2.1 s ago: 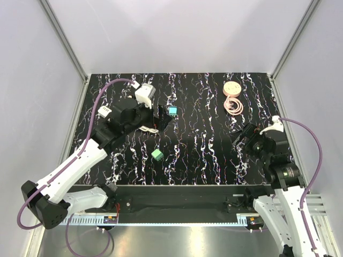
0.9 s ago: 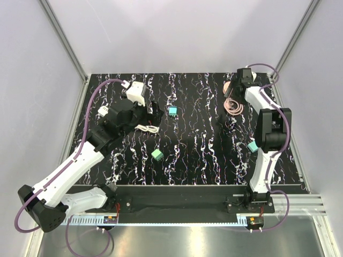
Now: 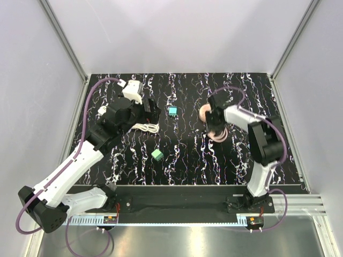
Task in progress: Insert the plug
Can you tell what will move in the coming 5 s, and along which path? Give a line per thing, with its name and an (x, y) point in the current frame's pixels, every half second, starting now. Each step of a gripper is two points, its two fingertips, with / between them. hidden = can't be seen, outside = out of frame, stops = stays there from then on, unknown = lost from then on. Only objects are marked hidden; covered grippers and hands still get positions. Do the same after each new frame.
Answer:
round pink power socket: (208, 114) (206, 124) stops
teal plug adapter: hidden (254, 147) (254, 147) (253, 146) (236, 150) (234, 152) (227, 154) (214, 155) (213, 154) (213, 154) hidden
robot's left gripper: (141, 106)/(161, 109) (142, 107)/(161, 110) (142, 107)/(161, 110) (142, 107)/(161, 110) (147, 110)/(166, 113) (149, 110)/(167, 114) (149, 110)/(167, 114) (160, 115)/(177, 122) (192, 136)/(201, 149) (207, 147)/(212, 162) (211, 147)/(214, 160)
robot's right gripper: (210, 132)/(216, 132) (223, 125)/(239, 131) (251, 134)/(262, 146) (252, 140)/(260, 146) (238, 131)/(245, 135) (231, 138)/(244, 145) (217, 150)/(229, 155) (215, 151)/(228, 155) (244, 118)/(255, 128) (241, 117)/(252, 126) (245, 116)/(256, 123)

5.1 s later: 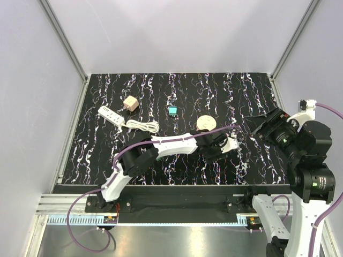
teal plug adapter: hidden hidden hidden (203, 147) (205, 151) (206, 150) (210, 134) (213, 121) stops
robot's left gripper: (210, 150)/(213, 160) (203, 153)/(206, 160) (197, 141)/(202, 149) (200, 146)/(204, 154) (201, 149)/(205, 157) (199, 144)/(207, 163) (165, 116)/(182, 129) (142, 115)/(160, 119) stops
robot's right gripper: (245, 117)/(257, 124) (242, 122)/(253, 129) (224, 135)/(230, 140) (208, 142)/(214, 146) (202, 145)/(208, 148) (203, 146)/(205, 147) (212, 126)/(215, 128) (214, 115)/(218, 117) (216, 117)/(220, 119) stops

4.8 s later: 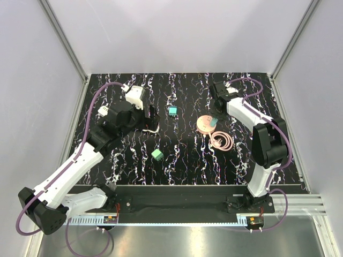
round pink power socket: (206, 125) (206, 125) (206, 125) (201, 126) (196, 128) (195, 129) (197, 129) (204, 127) (214, 127) (219, 128) (219, 128)
teal plug adapter: (214, 122) (214, 123) (212, 123) (208, 125) (203, 126) hidden hidden (212, 126) (221, 127) (225, 128) hidden
robot's left gripper: (141, 113)/(160, 117) (141, 113)/(160, 117) (141, 113)/(160, 117) (141, 112)/(159, 117) (128, 109)/(148, 111) (121, 108)/(142, 108) (121, 108)/(142, 107) (121, 108)/(142, 108) (122, 108)/(143, 108) (133, 115)/(152, 117) (139, 147)/(154, 140)
robot's right gripper: (215, 117)/(219, 119) (216, 118)/(219, 120) (215, 118)/(218, 120) (209, 119)/(212, 121) (205, 121)/(208, 123) (204, 124)/(207, 126) (204, 125)/(207, 127) (208, 123)/(211, 125) (224, 122)/(228, 124) (221, 123)/(235, 127) (219, 130)/(233, 134)

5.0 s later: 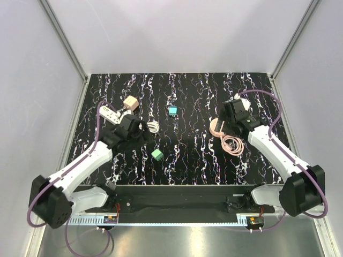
green plug adapter: (157, 155) (157, 155) (158, 155) (158, 155) (157, 155) (157, 156) (157, 156) (182, 151) (184, 153) (184, 155) (185, 155)
robot's left gripper: (138, 146)/(153, 139) (145, 156)/(159, 149) (151, 158)/(164, 151) (151, 156)/(163, 152) (150, 153)/(163, 149) (149, 158)/(162, 153) (154, 157)/(160, 154) (176, 151)/(182, 156) (177, 152)/(183, 158) stops
robot's right gripper: (219, 129)/(234, 133) (217, 131)/(231, 135) (216, 133)/(230, 136) (214, 134)/(227, 137) (210, 135)/(223, 138) (209, 136)/(223, 139) (210, 137)/(223, 139) (193, 141)/(202, 143) (182, 147)/(188, 147) (179, 149)/(183, 150) (179, 154)/(182, 154)

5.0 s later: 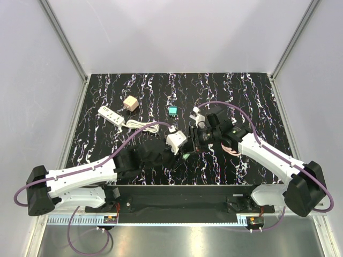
green plug adapter: (185, 155) (191, 147) (214, 121) (212, 118) (213, 120) stops
robot's left gripper: (180, 153)/(185, 159) (170, 141)/(185, 155) (151, 115)/(170, 119) (148, 120)/(166, 124) (147, 120)/(166, 124) (147, 120)/(166, 124) (147, 120)/(166, 124) (147, 119)/(165, 124) (147, 119)/(165, 124) (146, 119)/(165, 123) (142, 117)/(161, 120)
robot's right gripper: (180, 154)/(182, 154) (189, 144)/(192, 144) (214, 117)/(218, 119) (213, 116)/(217, 118) (216, 117)/(219, 119) (216, 118)/(219, 119) (215, 116)/(218, 118) (216, 117)/(219, 119) (216, 118)/(220, 120) stops

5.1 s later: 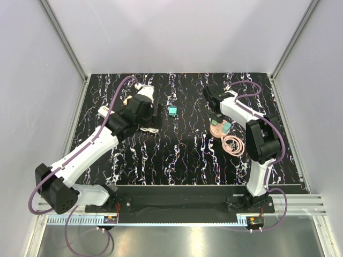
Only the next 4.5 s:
peach cube adapter: (131, 103) hidden hidden hidden hidden (131, 103) (132, 105) (133, 106) (142, 110) (167, 118)
robot's left gripper: (140, 117)/(160, 120) (135, 115)/(155, 117) (135, 115)/(155, 116) (133, 116)/(153, 115) (131, 114)/(149, 114) (123, 103)/(140, 104) (120, 97)/(136, 99) (125, 103)/(138, 104) (134, 108)/(147, 109) (162, 103)/(169, 107)
robot's right gripper: (215, 120)/(219, 122) (215, 121)/(218, 123) (210, 121)/(219, 126) (207, 110)/(222, 116) (209, 127)/(224, 131) (206, 132)/(220, 135) (206, 131)/(221, 133) (207, 129)/(221, 131) (204, 130)/(218, 132) (194, 130)/(202, 122)

